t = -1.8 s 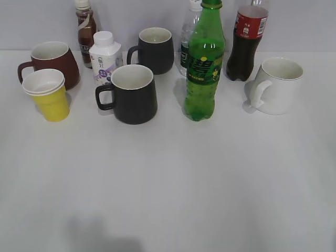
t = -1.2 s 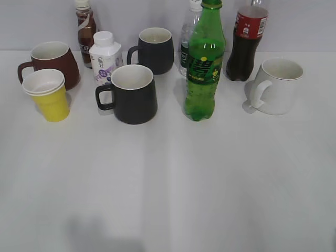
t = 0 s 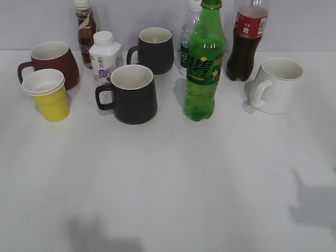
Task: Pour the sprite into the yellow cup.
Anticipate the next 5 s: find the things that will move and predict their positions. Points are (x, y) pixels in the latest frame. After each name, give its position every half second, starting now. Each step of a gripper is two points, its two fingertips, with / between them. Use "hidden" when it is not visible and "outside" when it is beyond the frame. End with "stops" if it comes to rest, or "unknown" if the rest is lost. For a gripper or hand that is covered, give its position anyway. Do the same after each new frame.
yellow paper cup: (48, 95) (48, 95) (48, 95) (48, 95) (51, 92) (54, 89) (37, 81) (59, 99) (83, 116) (115, 132) (135, 128)
green Sprite bottle: (204, 64) (204, 64) (204, 64) (204, 64) (204, 64) (204, 64) (204, 64) (205, 62) (203, 59) (194, 52) (190, 58)
robot's left gripper: outside outside outside/(3, 111) (13, 107)/(47, 110) (43, 93)/(71, 97) (56, 89)/(73, 91) (35, 76)/(54, 81) (64, 79)/(81, 90) (98, 117)/(112, 132) (131, 136)/(141, 150) (149, 123)/(158, 138)
robot's right gripper: outside outside (266, 82)/(292, 74) (263, 67)/(293, 61) (262, 67)/(293, 60) (253, 68)/(283, 57) (215, 78)/(244, 65) (190, 82)/(214, 71) (186, 75)/(203, 68) (182, 74)/(195, 57) (189, 74)/(195, 51)

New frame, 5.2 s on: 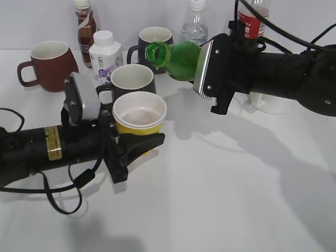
yellow paper cup: (140, 124) (157, 123) (154, 126) (151, 129) (149, 132) (150, 137) (151, 140) (151, 141) (151, 142) (151, 141) (148, 135)
green Sprite bottle: (189, 61) (190, 70) (190, 71) (190, 73) (190, 74) (189, 75) (189, 74) (188, 74) (188, 73) (188, 72) (188, 68)
robot's left gripper: (153, 121)/(162, 136) (168, 122)/(177, 139) (166, 124)/(175, 141) (160, 123)/(168, 139) (162, 131)/(170, 149) (163, 134)/(170, 152) (164, 138)/(170, 156) (164, 139)/(171, 158) (164, 140)/(170, 159) stops
robot's right gripper: (190, 75)/(194, 52) (192, 76)/(193, 52) (193, 76)/(193, 52) (193, 76)/(192, 52) (194, 75)/(191, 52) (192, 71)/(189, 48) (194, 69)/(190, 47) (194, 67)/(190, 45) stops

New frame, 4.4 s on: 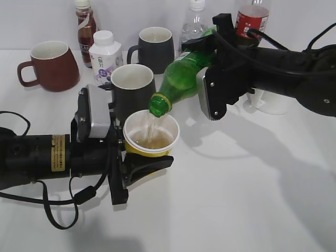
yellow paper cup: (151, 142) (149, 137) (146, 131) (144, 125) (98, 96) (51, 79) (55, 86) (61, 92) (64, 95) stops
green Sprite bottle: (188, 73) (188, 68) (188, 64) (188, 59) (197, 37) (209, 37) (210, 45) (210, 45) (206, 52) (203, 59) (203, 60)
robot's left gripper: (164, 140)/(170, 159) (163, 142)/(170, 161) (163, 142)/(169, 161) (159, 123)/(168, 140) (109, 90)/(121, 101) (56, 76)/(71, 81) (64, 87)/(78, 91) (68, 91)/(89, 98) (58, 110)/(81, 117) (38, 96)/(64, 104) (5, 105)/(34, 105)
robot's right gripper: (193, 66)/(189, 44) (193, 65)/(189, 43) (193, 65)/(189, 43) (190, 67)/(193, 43) (182, 61)/(197, 45) (191, 50)/(209, 43) (191, 60)/(208, 53) (191, 60)/(208, 53) (188, 69)/(204, 61) (182, 75)/(201, 67) (197, 95)/(221, 86)

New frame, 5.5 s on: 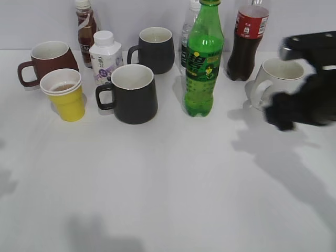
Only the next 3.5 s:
robot's right gripper: (273, 116)/(304, 110) outside outside outside stops

